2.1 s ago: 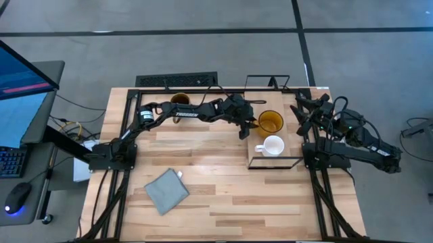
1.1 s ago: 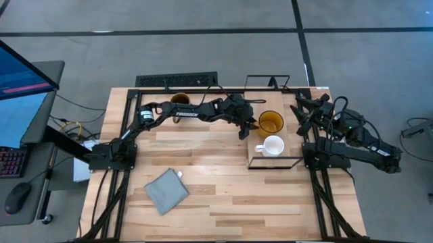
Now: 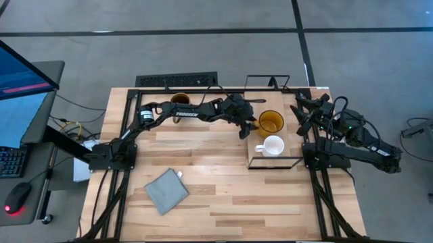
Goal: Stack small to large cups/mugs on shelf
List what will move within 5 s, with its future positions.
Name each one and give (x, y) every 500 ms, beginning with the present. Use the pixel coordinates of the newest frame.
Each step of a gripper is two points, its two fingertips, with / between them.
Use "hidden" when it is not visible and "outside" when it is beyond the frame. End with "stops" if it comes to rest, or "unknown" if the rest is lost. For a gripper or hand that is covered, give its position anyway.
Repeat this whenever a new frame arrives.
robot's left gripper: (257, 121)/(258, 128) (253, 120)/(255, 131) (236, 124)/(237, 134) (214, 118)/(215, 129) (200, 102)/(205, 113) (178, 102)/(186, 109) (168, 109)/(178, 112) (166, 109)/(177, 112) (166, 113)/(177, 115) (172, 116)/(182, 118) (174, 117)/(184, 119)

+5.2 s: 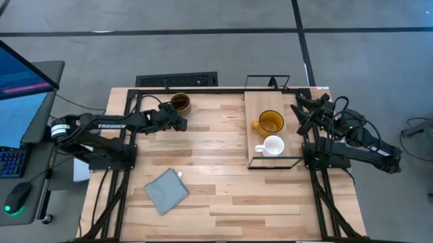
olive ceramic mug: (181, 105) (181, 105) (180, 106) (180, 107) (179, 107) (178, 107) (177, 108) (191, 110) (205, 108) (219, 105) (233, 102)
robot's left gripper: (174, 117)/(183, 119) (176, 117)/(180, 118) (175, 116)/(177, 117) (173, 117)/(175, 118) (172, 117)/(174, 118) (168, 112)/(170, 113) (168, 115)/(169, 116) (181, 115)/(182, 116) (195, 113)/(196, 114) (217, 112)/(218, 113) (222, 102)/(223, 104)

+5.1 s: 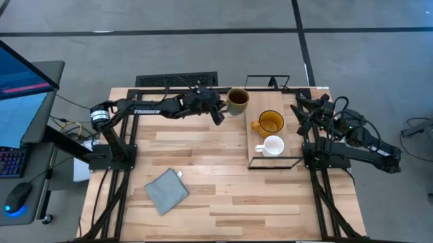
olive ceramic mug: (236, 102) (241, 97) (245, 92) (251, 100) (257, 104) (259, 105) (261, 105) (260, 101) (263, 100) stops
robot's left gripper: (224, 101)/(225, 103) (228, 95)/(229, 96) (230, 90)/(231, 92) (241, 93)/(242, 95) (250, 95)/(251, 97) (250, 100)/(251, 101) (247, 104)/(248, 106) (246, 103)/(247, 105) (250, 100)/(251, 102) stops

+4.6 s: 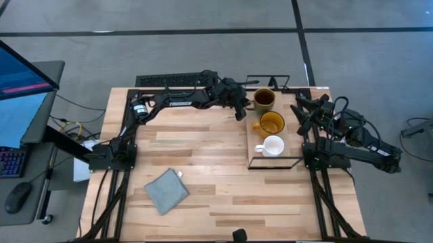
robot's left gripper: (249, 101)/(250, 103) (250, 102)/(251, 104) (251, 101)/(252, 103) (251, 101)/(253, 105) (250, 96)/(253, 102) (251, 95)/(253, 101) (252, 95)/(254, 101) (251, 93)/(254, 99) (249, 84)/(252, 90) (224, 73)/(227, 79) (190, 87)/(193, 93)

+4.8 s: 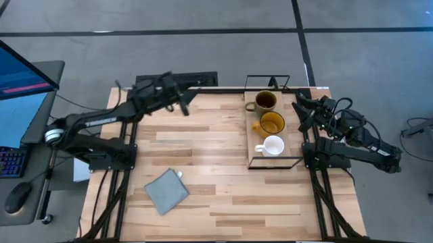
robot's left gripper: (198, 80)/(202, 87) (189, 92)/(192, 98) (190, 94)/(193, 100) (190, 99)/(193, 105) stops
robot's right gripper: (292, 103)/(297, 97) (289, 95)/(294, 92) (284, 93)/(291, 90) (276, 94)/(284, 91) (271, 96)/(278, 93) (268, 99)/(275, 96) (270, 98)/(276, 96) (276, 97)/(280, 95) (276, 98)/(280, 97) stops

